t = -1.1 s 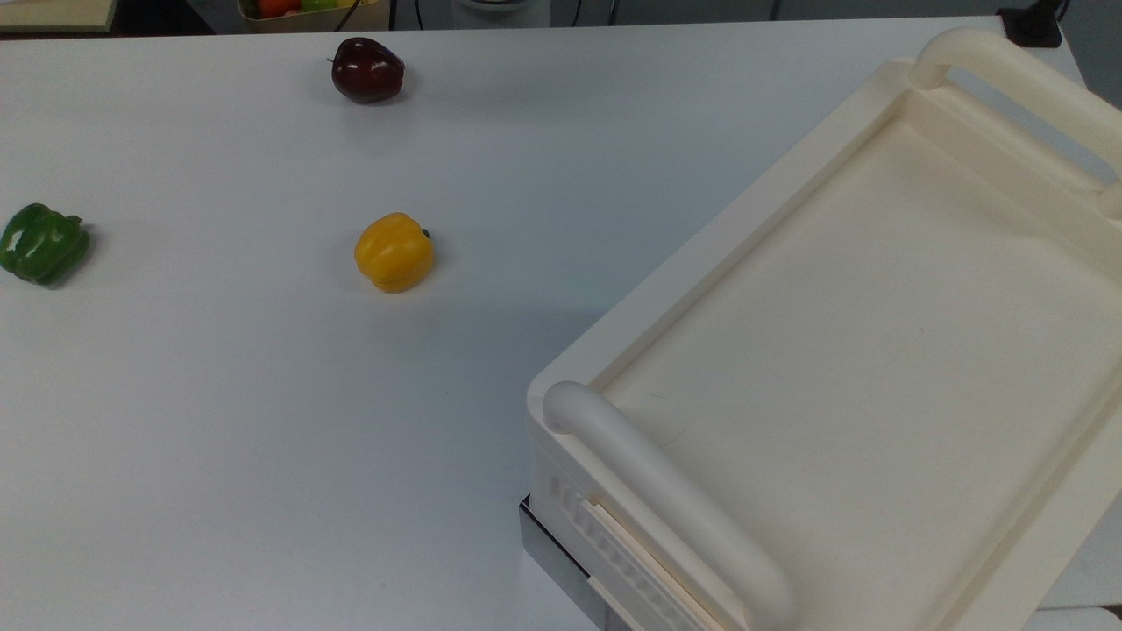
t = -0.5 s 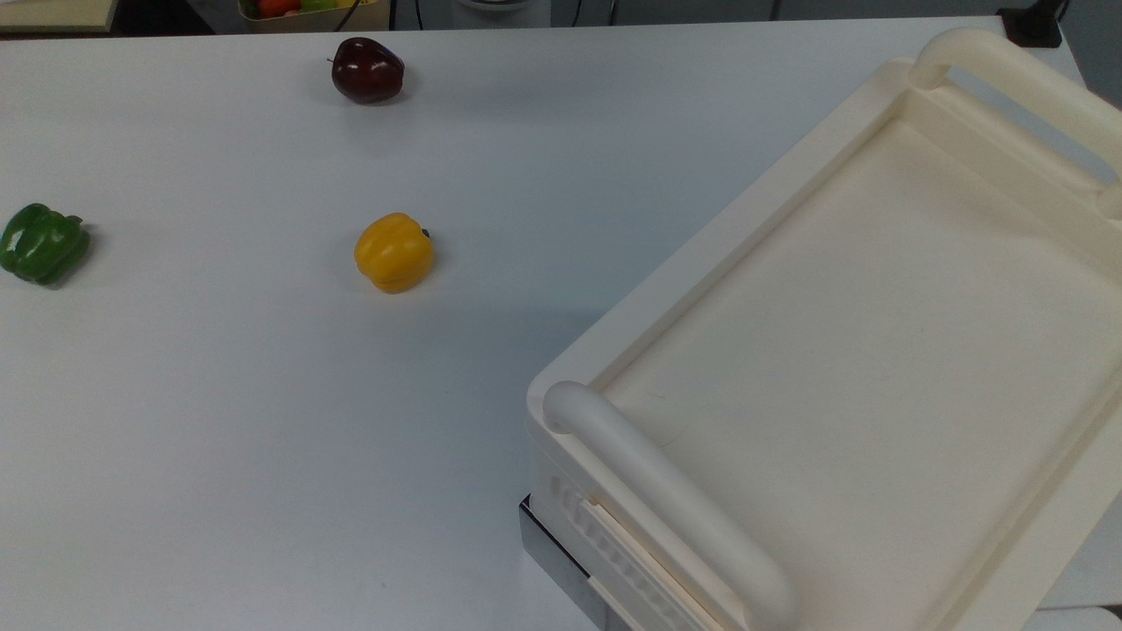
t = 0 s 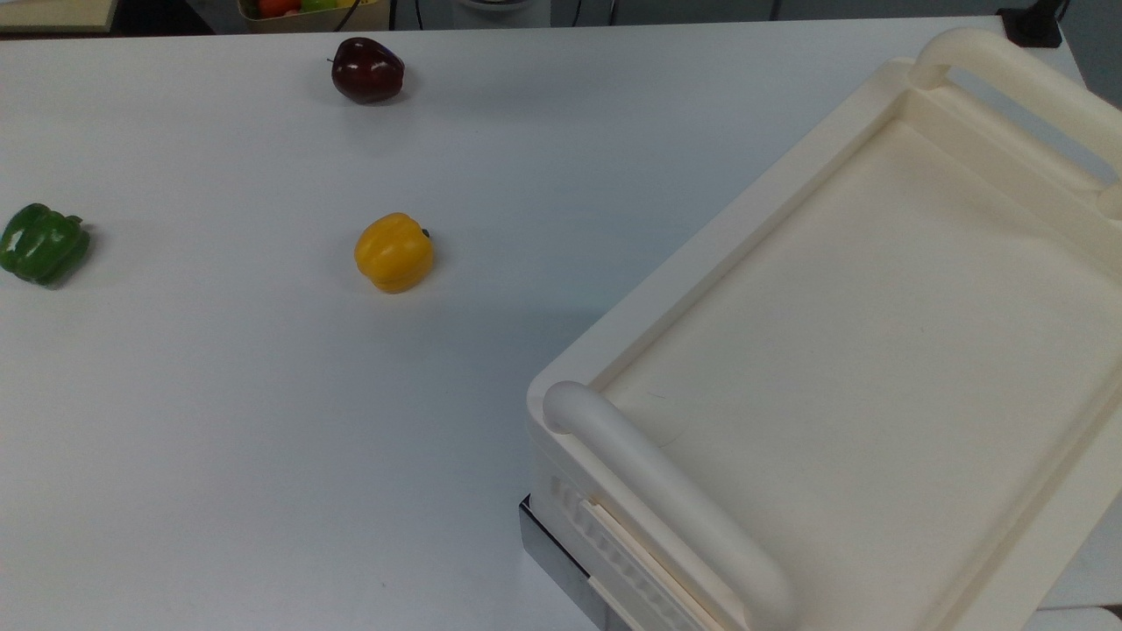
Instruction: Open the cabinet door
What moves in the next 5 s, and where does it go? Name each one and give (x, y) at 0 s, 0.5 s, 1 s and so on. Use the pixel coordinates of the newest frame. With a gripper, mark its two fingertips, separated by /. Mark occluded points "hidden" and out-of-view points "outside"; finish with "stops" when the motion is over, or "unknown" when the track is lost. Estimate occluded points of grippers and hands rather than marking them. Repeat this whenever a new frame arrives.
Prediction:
gripper: outside outside (385, 26)/(482, 1) (502, 97)/(601, 60) (614, 138)/(709, 93) (731, 192)/(772, 170) (749, 206)/(785, 187) (769, 202)/(803, 183) (779, 212)/(792, 204) (777, 209)/(790, 202) (701, 167)/(715, 160)

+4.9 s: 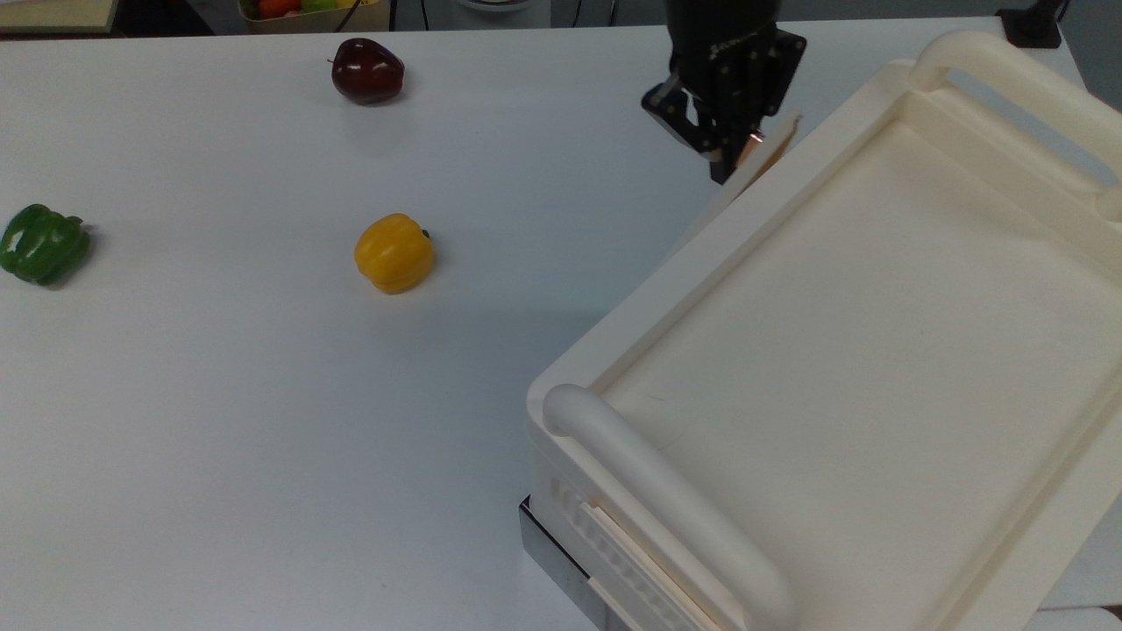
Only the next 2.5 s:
white cabinet door with copper handle: (675, 266) (571, 227) (476, 267) (402, 312) (382, 336) (386, 331)
gripper: (731, 180)/(744, 173) (508, 144)/(548, 131) (355, 67)/(456, 64) (295, 9)/(393, 20) outside outside

